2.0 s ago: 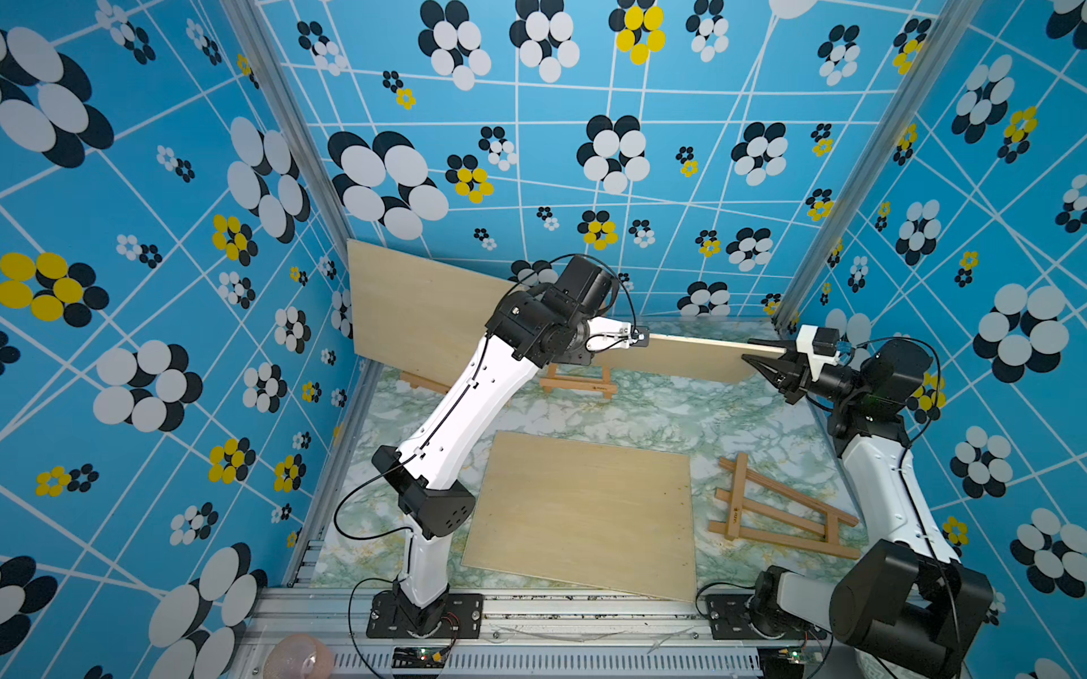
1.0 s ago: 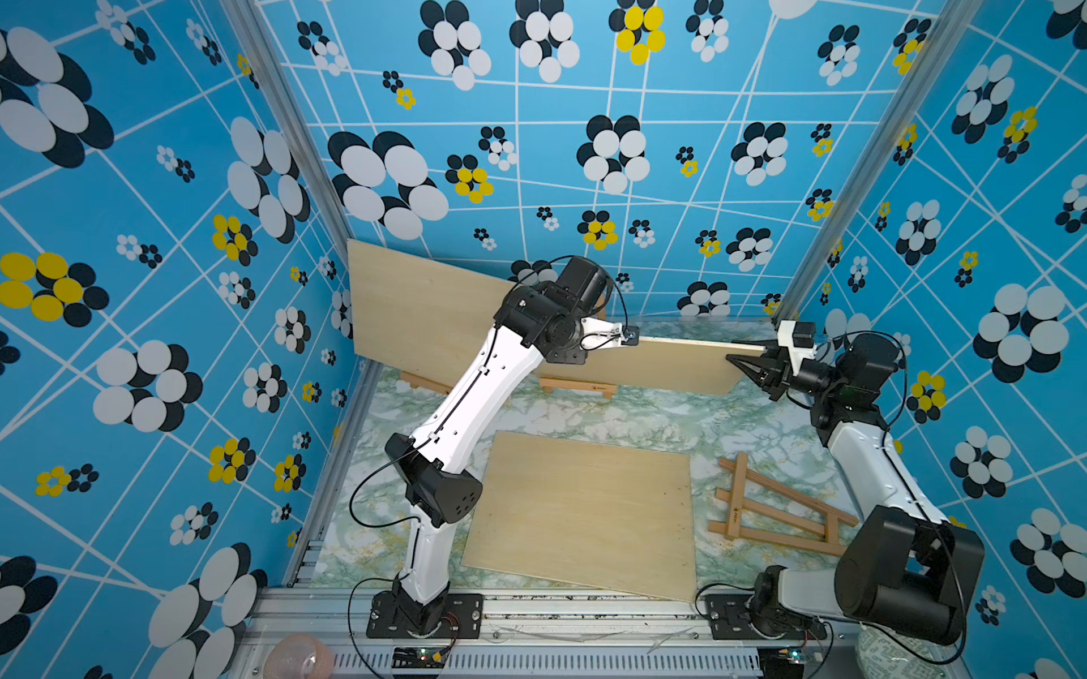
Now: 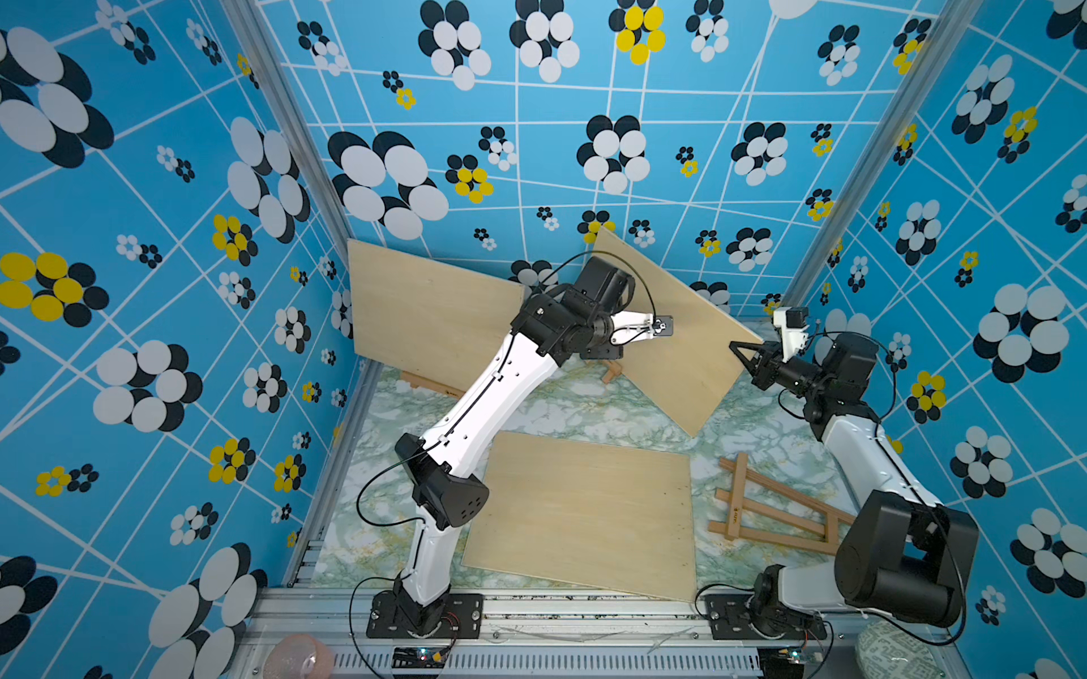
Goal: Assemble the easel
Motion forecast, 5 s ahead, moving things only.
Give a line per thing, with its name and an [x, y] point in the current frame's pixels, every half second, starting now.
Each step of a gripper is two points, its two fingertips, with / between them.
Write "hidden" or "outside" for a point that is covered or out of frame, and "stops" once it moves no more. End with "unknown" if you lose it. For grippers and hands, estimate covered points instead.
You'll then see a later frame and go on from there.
light plywood board: [656, 331] [653, 330] [651, 330] [649, 329] [647, 328] [645, 328] [645, 329] [643, 330] [639, 331] [643, 344] [655, 368]
robot's left gripper: [615, 311]/[615, 343] [604, 319]/[612, 347] [597, 355]/[623, 360] [597, 367]/[618, 363] [590, 372]/[609, 367] [583, 367]/[600, 359] [586, 361]/[593, 357] [587, 360]/[594, 356] [591, 355]/[592, 355] [591, 365]/[596, 362] [575, 368]/[590, 361]
robot's right gripper: [732, 343]/[733, 342] [720, 342]/[722, 341] [720, 343]/[722, 342] [717, 346]/[719, 345] [714, 344]/[716, 344] [713, 345]/[715, 344] [713, 345]/[714, 345] [711, 344]/[712, 344] [703, 340]/[704, 340] [705, 350]/[707, 350] [723, 391]/[725, 390]

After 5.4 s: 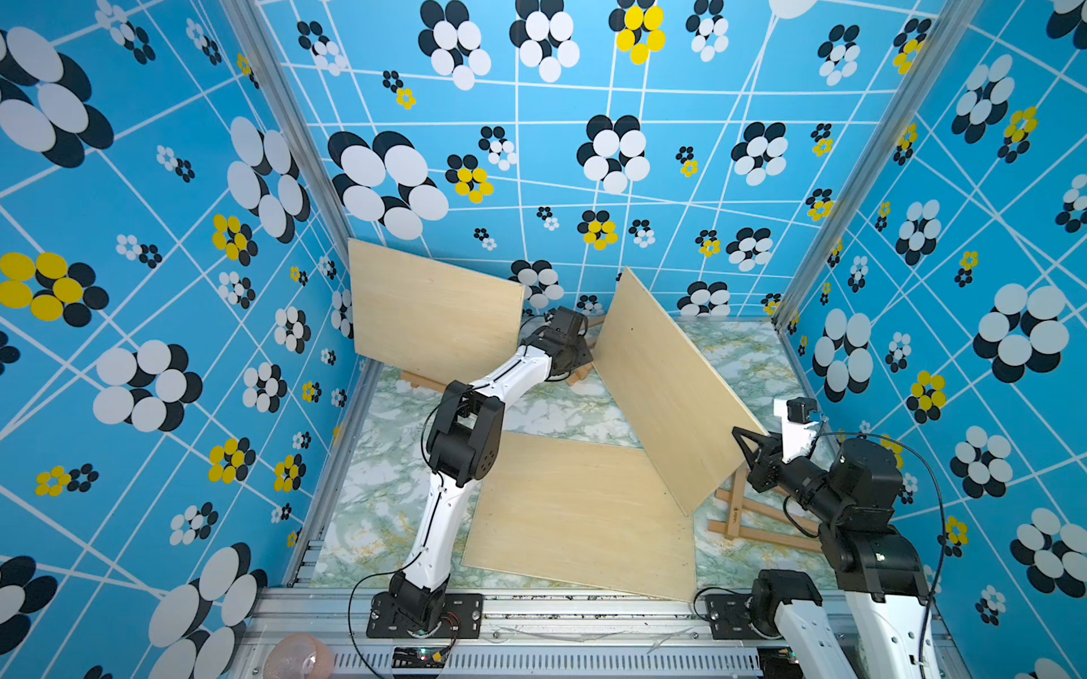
light plywood board: [666, 389] [676, 402] [684, 410] [683, 410] [683, 415] [683, 417] [682, 418] stops
small wooden easel frame: [594, 346] [595, 343] [597, 340] [598, 333] [599, 323] [603, 312] [596, 321] [587, 330] stops
robot's left gripper: [569, 359]/[587, 352] [564, 364]/[582, 356] [568, 362]/[573, 361] [567, 357]/[573, 354] [574, 348]/[579, 343] [585, 341]/[589, 335] [575, 358]/[579, 353] [560, 371]/[564, 366] [554, 376]/[567, 362] [585, 354]/[609, 348] [642, 305]/[674, 316]
robot's right gripper: [735, 430]/[738, 429] [750, 463]/[753, 462] [748, 461]/[752, 460] [748, 460]/[751, 459] [748, 468]/[752, 467] stops

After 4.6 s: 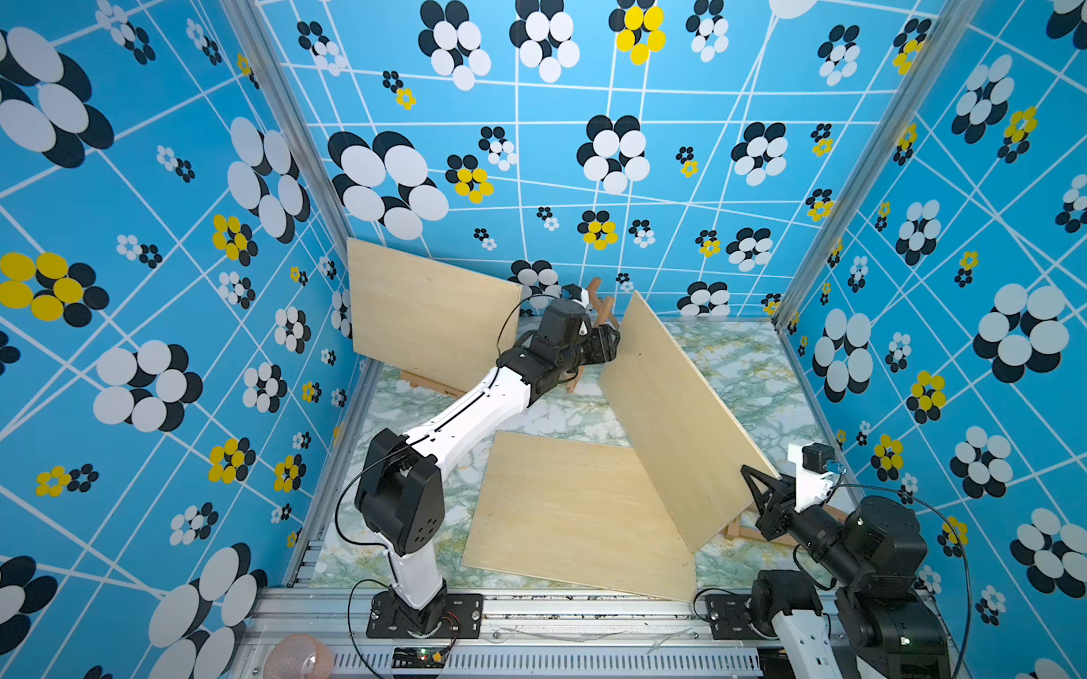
light plywood board: [676, 418] [676, 425] [677, 435] [677, 443] [666, 448] [656, 451] [649, 450] [643, 448] [635, 448] [625, 446] [619, 447]
robot's left gripper: [592, 339]/[617, 336] [651, 317]/[681, 333] [661, 327]/[678, 356] [655, 354]/[661, 385] [651, 374]/[649, 404] [658, 395]/[652, 419] [654, 406]/[648, 422] [648, 412]/[642, 426] [637, 423]/[633, 434] [635, 445]/[632, 453] [634, 452]/[632, 458]
robot's right gripper: [743, 468]/[746, 467] [746, 474]/[749, 473] [748, 480]/[751, 478] [746, 489]/[749, 487] [738, 490]/[741, 488] [732, 493]/[735, 490] [729, 493]/[732, 490] [725, 493]/[727, 490] [719, 494]/[721, 491] [713, 494]/[715, 490] [701, 492]/[707, 480]

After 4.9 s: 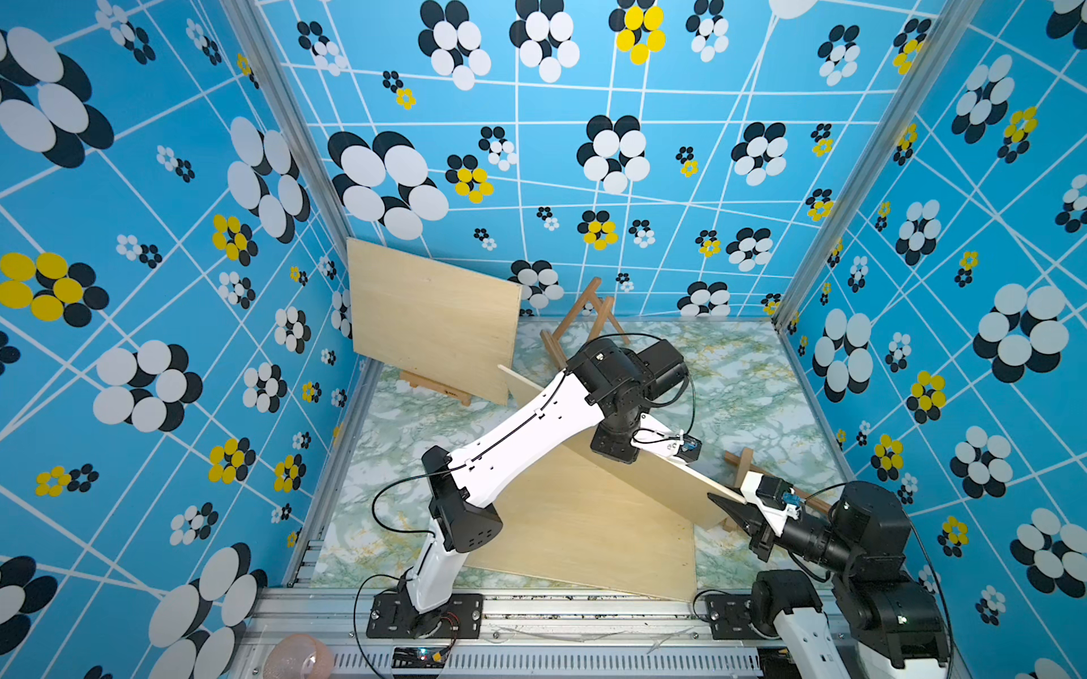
light plywood board: [620, 446] [618, 449] [619, 447] [623, 450] [630, 446] [631, 440] [632, 436] [632, 436] [634, 435] stops
robot's left gripper: [630, 447]/[627, 455] [636, 450]/[634, 455] [632, 449]/[630, 456] [646, 398]/[651, 440] [561, 334]/[593, 360] [544, 404]/[574, 412] [553, 494]/[575, 482] [585, 497]/[588, 493] [590, 499]/[591, 498] [606, 489]/[606, 489] [613, 482]/[613, 481]
robot's right gripper: [708, 494]/[710, 489] [697, 493]/[706, 471] [699, 479]/[701, 475] [706, 470]/[707, 467] [709, 449]/[710, 446] [709, 431]/[710, 430] [712, 426]/[714, 425] [713, 426]/[714, 425] [715, 422]/[716, 421] [724, 424]/[726, 423] [727, 421]/[729, 420]

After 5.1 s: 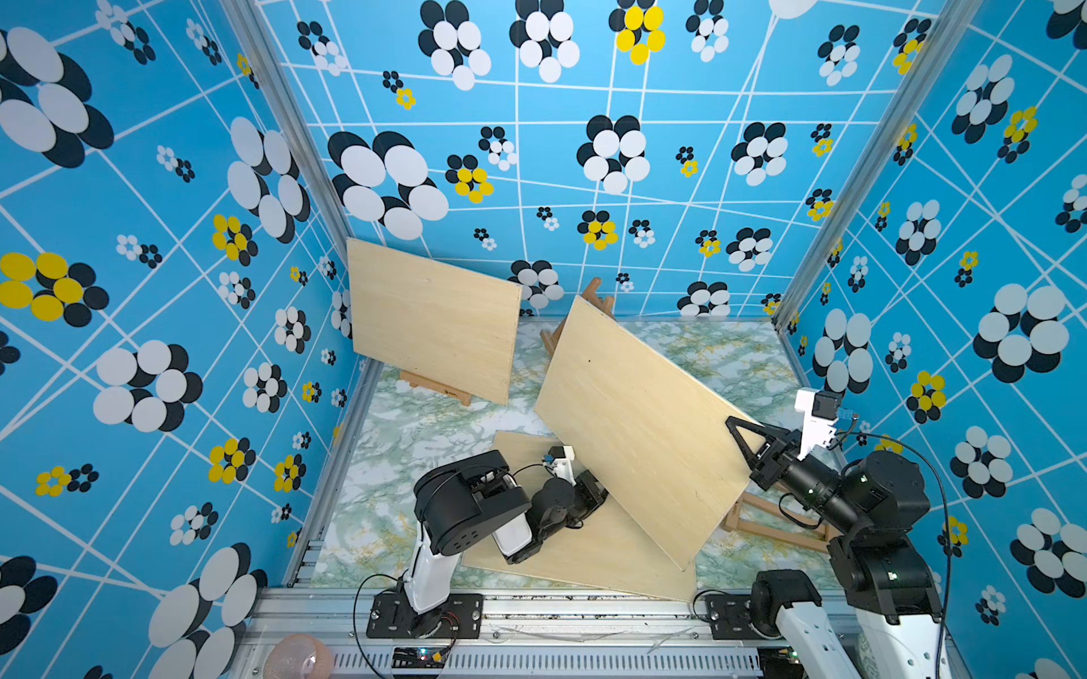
light plywood board: [640, 428] [645, 396] [654, 356] [645, 353] [637, 350] [627, 352] stops
robot's left gripper: [614, 478]/[614, 478] [616, 447]/[616, 447] [625, 408]/[625, 408] [628, 404]/[629, 404] [628, 408]/[628, 408] [622, 406]/[622, 405] [621, 413]/[621, 412] [622, 406]/[622, 406] [616, 408]/[617, 407] stops
robot's right gripper: [728, 419]/[730, 418] [734, 399]/[736, 398] [741, 373]/[744, 372] [738, 366]/[740, 365] [719, 362]/[722, 361] [692, 368]/[695, 367] [686, 378]/[689, 377] [684, 375]/[687, 373] [677, 372]/[680, 370] stops

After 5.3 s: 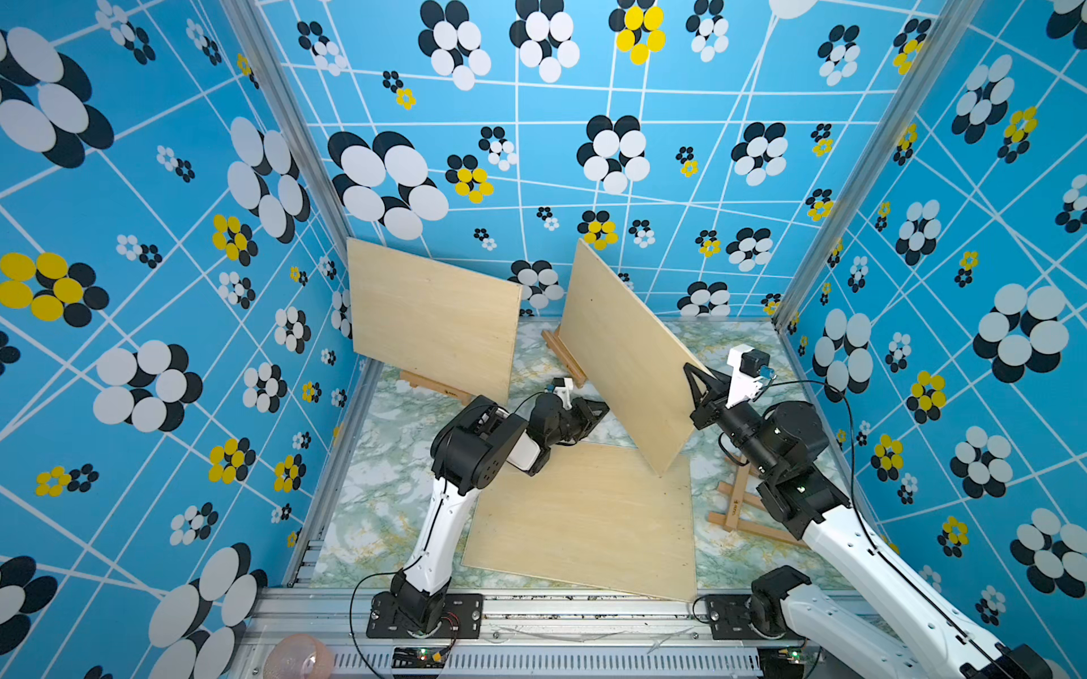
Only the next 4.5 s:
light plywood board: [627, 353] [627, 351] [624, 349] [621, 345] [617, 339] [611, 333] [601, 325] [592, 319] [584, 312] [579, 309]
robot's left gripper: [609, 409]/[611, 405] [601, 414]/[605, 409] [597, 421]/[601, 414] [592, 423]/[598, 417] [582, 428]/[591, 423] [568, 433]/[579, 428] [554, 433]/[564, 428] [546, 433]/[557, 427] stops
robot's right gripper: [686, 365]/[689, 364] [685, 359]/[688, 358] [685, 356]/[688, 355] [683, 352]/[685, 351] [676, 344]/[679, 344] [670, 335]/[672, 334] [659, 324]/[661, 324] [650, 318]/[652, 317] [642, 309]/[644, 308] [637, 305]/[639, 304]

